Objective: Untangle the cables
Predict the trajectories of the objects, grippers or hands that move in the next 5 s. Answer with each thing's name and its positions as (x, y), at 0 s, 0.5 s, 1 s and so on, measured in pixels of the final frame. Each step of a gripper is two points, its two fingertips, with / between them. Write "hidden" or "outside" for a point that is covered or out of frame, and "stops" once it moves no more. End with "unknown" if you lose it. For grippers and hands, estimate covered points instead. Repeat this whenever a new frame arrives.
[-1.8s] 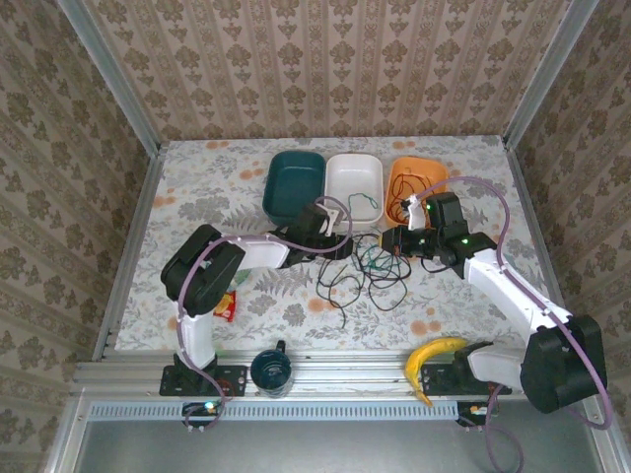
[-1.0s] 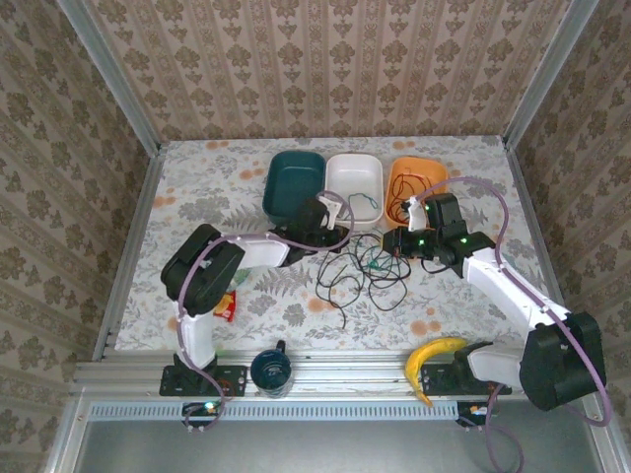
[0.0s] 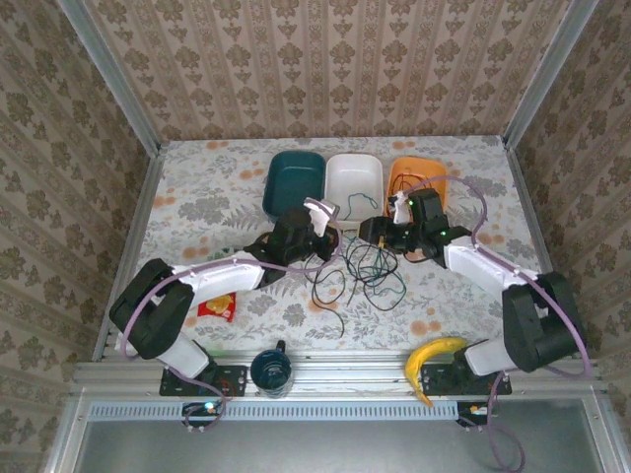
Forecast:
green cable: (376, 266) (378, 273) (376, 273) (356, 255) (333, 235) (306, 229) (318, 256) (320, 256) (320, 254) (319, 252) (316, 249)
shorter black cable: (369, 258) (365, 260) (363, 259) (373, 258) (385, 256) stops
longer black cable: (347, 283) (347, 283) (345, 281) (354, 283) (364, 286) (365, 282) (364, 287) (359, 287) stops
robot's left gripper: (342, 230)/(342, 230) (347, 233)/(347, 233) (344, 234)/(344, 234) (313, 219)/(313, 219) (284, 194)/(284, 194) (250, 186)/(250, 186) (291, 203)/(291, 203) (307, 208)/(307, 208) stops
robot's right gripper: (359, 233)/(372, 239) (348, 222)/(357, 232) (347, 231)/(348, 232) (385, 247)/(385, 248) (406, 256)/(406, 257) (411, 262)/(411, 263) (409, 257)/(410, 258) (387, 250)/(397, 257) (355, 257)/(368, 254) (324, 290)/(335, 283) (317, 286)/(327, 277)

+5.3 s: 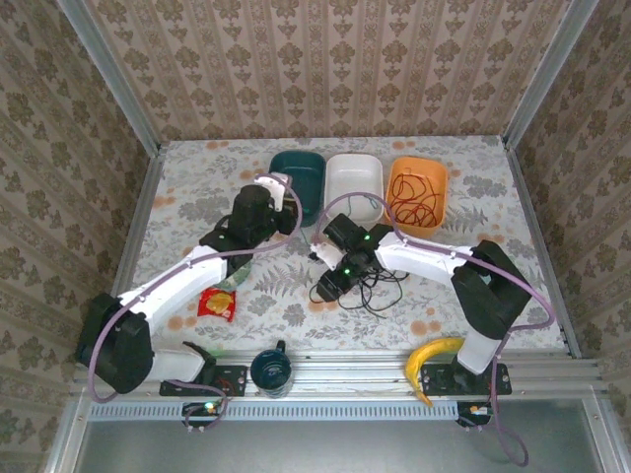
green cable: (312, 244) (298, 224) (294, 208) (323, 196) (358, 185) (351, 192) (343, 197) (347, 197) (347, 192) (346, 185) (346, 185)
green cable: (377, 258) (366, 251) (361, 248) (367, 250) stops
longer black cable: (359, 286) (348, 279) (341, 274) stops
robot's left gripper: (294, 202)/(294, 202) (259, 177)/(259, 177) (263, 179)/(263, 179) (297, 154)/(297, 154) (337, 118)/(337, 118) (329, 133)/(329, 133) (331, 132)/(332, 132) (352, 148)/(352, 148) (349, 151)/(364, 172) (329, 165)/(353, 184) (345, 218)/(366, 237)
robot's right gripper: (323, 296)/(332, 288) (344, 300)/(352, 294) (355, 278)/(365, 276) (384, 235)/(395, 235) (400, 233)/(413, 233) (402, 237)/(415, 237) (402, 238)/(415, 238) (402, 238)/(415, 238) (402, 239)/(415, 238) (396, 252)/(412, 253) (401, 246)/(417, 251)

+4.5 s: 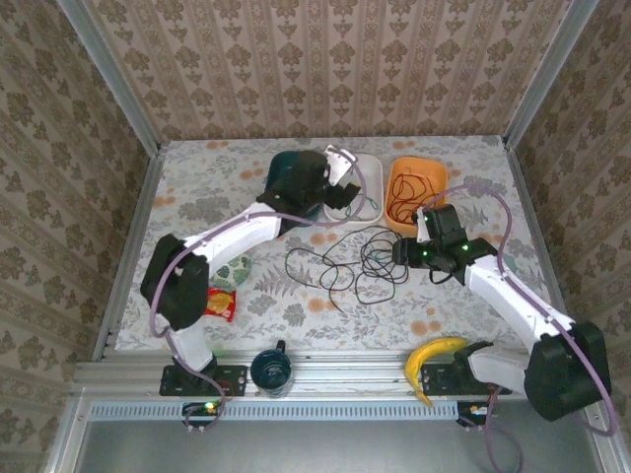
green cable: (369, 250) (369, 250) (370, 250) (375, 250) (382, 246) (387, 243) (389, 238) (386, 228) (371, 212) (359, 202) (351, 201)
shorter black cable: (383, 259) (383, 259) (383, 259) (385, 256) (391, 253) (394, 250) (392, 249) (389, 247) (379, 253) (359, 246) (346, 234)
robot's left gripper: (330, 164)/(353, 183) (345, 218)/(366, 237) (350, 234)/(368, 252) (349, 244)/(366, 260) (347, 252)/(364, 266) (351, 256)/(368, 274) (384, 244)/(391, 255) (388, 250)/(388, 251) (377, 259)/(377, 259) (342, 254)/(342, 254) (336, 240)/(337, 241)
robot's right gripper: (396, 252)/(412, 253) (401, 246)/(416, 251) (404, 246)/(413, 249) (410, 243)/(410, 243) (427, 222)/(428, 223) (433, 222)/(434, 223) (426, 220)/(426, 221) (408, 223)/(408, 224) (401, 210)/(401, 211) (380, 186)/(380, 186) (364, 184)/(374, 191)

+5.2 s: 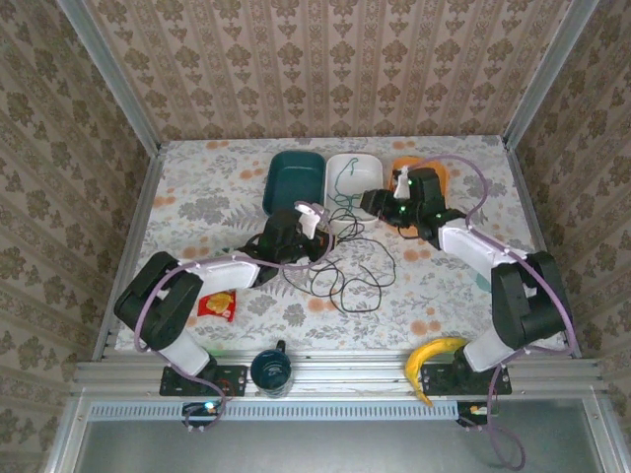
shorter black cable: (344, 229) (344, 224) (344, 193) (343, 160) (339, 136) (328, 115) (317, 97) (300, 102) (299, 129) (329, 153) (265, 143)
robot's left gripper: (336, 236)/(336, 237) (337, 229)/(340, 232) (319, 231)/(337, 240) (301, 214)/(324, 222) (255, 232)/(283, 230) (250, 242)/(277, 239) (282, 222)/(306, 226) (317, 169)/(341, 180) (306, 146)/(306, 146) (290, 101)/(291, 101) (271, 91)/(271, 91)
robot's right gripper: (360, 202)/(371, 208) (352, 221)/(352, 222) (379, 187)/(380, 187) (377, 150)/(377, 150) (349, 75)/(349, 75) outside (317, 1)/(317, 1) (305, 30)/(305, 30) (347, 106)/(347, 106) (361, 208)/(373, 212) (353, 215)/(372, 220)

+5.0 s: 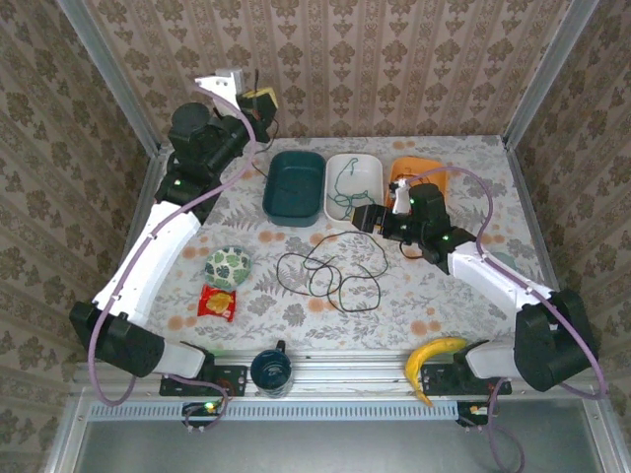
shorter black cable: (265, 143) (266, 146) (276, 164) (294, 172) (302, 179) (294, 188) stops
robot's left gripper: (271, 91)/(272, 92) (272, 102)/(273, 102) (280, 103)/(281, 103) (303, 113)/(303, 113) (302, 128)/(302, 128) (293, 159)/(294, 159) (278, 158)/(302, 162) (258, 154)/(285, 165) (269, 183)/(296, 194) (256, 181)/(283, 199) (268, 189)/(295, 204)
robot's right gripper: (353, 215)/(372, 220) (356, 214)/(376, 217) (361, 217)/(382, 221) (364, 219)/(385, 222) (367, 219)/(388, 223) (369, 222)/(390, 225) (371, 221)/(391, 224) (371, 223)/(392, 227) (371, 223)/(392, 227) (372, 223)/(393, 227) (327, 207)/(341, 206)

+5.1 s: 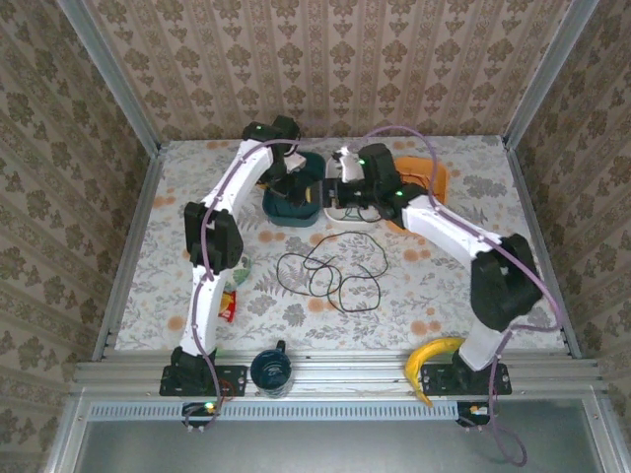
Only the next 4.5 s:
longer black cable: (334, 274) (334, 274) (334, 274) (334, 274) (334, 274) (337, 244) (340, 213) (342, 198) (346, 190) (353, 194)
robot's left gripper: (266, 188)/(293, 204) (242, 166)/(267, 188) (209, 133)/(233, 157) (282, 185)/(311, 208) (317, 219)/(347, 237) (287, 206)/(321, 217) (233, 216)/(270, 209) (265, 224)/(298, 228) (315, 227)/(337, 248) (338, 217)/(338, 217)
robot's right gripper: (309, 194)/(321, 194) (303, 184)/(316, 186) (324, 194)/(338, 199) (349, 225)/(366, 227) (378, 259)/(393, 260) (381, 251)/(382, 251) (375, 159)/(376, 159) (360, 121)/(361, 121) (369, 122)/(370, 122) (382, 135)/(382, 135)

